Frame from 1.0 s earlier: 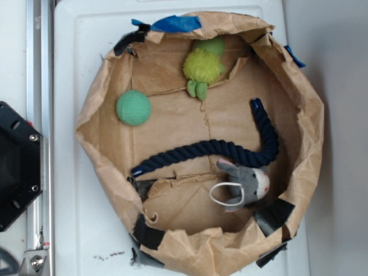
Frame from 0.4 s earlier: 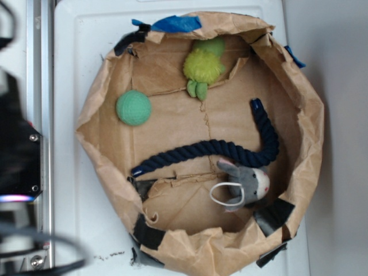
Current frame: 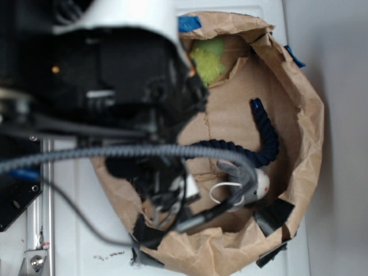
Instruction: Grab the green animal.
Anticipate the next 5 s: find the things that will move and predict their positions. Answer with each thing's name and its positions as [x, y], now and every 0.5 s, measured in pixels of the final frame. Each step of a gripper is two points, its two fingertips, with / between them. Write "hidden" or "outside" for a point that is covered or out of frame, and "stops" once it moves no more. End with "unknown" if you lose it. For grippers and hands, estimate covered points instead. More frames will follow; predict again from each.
green plush turtle: [204, 66] [204, 66] [204, 66] hidden hidden hidden [204, 66] [204, 66] [205, 63] [207, 60] [205, 86]
robot's right gripper: [147, 105]/[176, 177] [165, 87]/[210, 126] [134, 88]/[179, 120] [135, 88]/[180, 120] [191, 104]/[240, 134] [174, 103]/[220, 131] [183, 89]/[227, 116] [177, 70]/[221, 96] [181, 65]/[220, 92] [187, 65]/[222, 91] [183, 73]/[209, 94]

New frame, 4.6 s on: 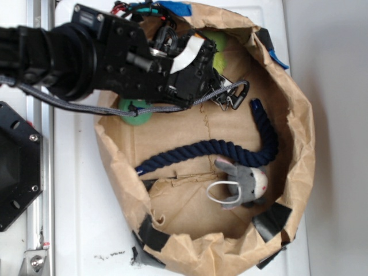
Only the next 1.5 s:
green plush turtle: [207, 60] [204, 92] [202, 125] [199, 157]
robot's right gripper: [189, 66]/[221, 91] [181, 75]/[205, 95] [178, 112]/[201, 132] [192, 161]/[223, 186]

